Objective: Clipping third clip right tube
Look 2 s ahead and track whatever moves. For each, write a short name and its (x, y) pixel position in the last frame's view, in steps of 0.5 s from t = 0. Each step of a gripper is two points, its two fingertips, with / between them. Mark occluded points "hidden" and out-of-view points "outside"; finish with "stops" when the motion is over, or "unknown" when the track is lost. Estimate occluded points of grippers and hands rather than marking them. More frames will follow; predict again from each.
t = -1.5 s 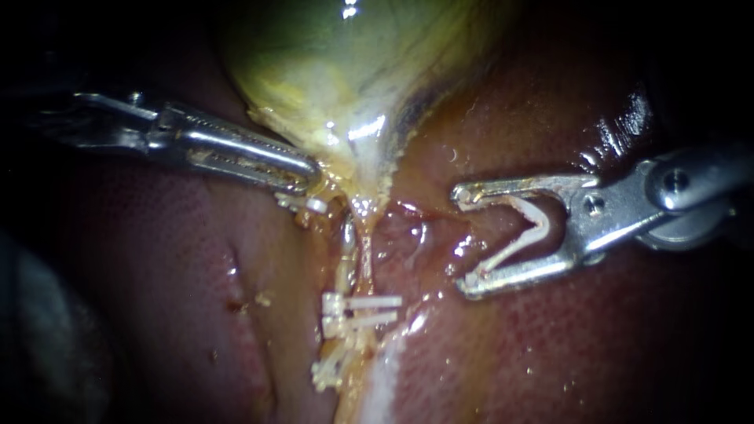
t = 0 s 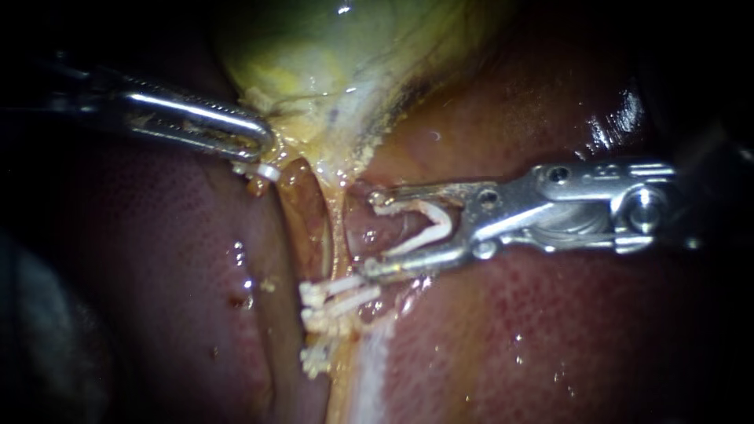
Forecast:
white surgical clip: (412, 231) (348, 232) (333, 220) (319, 208) (305, 197)
closed white clip: (338, 287) (341, 286) (336, 276) (331, 266) (326, 256)
closed white clip: (341, 307) (342, 306) (337, 298) (332, 289) (328, 280)
thin tissue tube: (343, 302) (343, 302) (340, 297) (337, 293) (333, 289)
right gripper: (371, 198)/(363, 272) (306, 201)/(293, 265) (289, 196)/(277, 250) (272, 190)/(260, 235) (254, 184)/(244, 220)

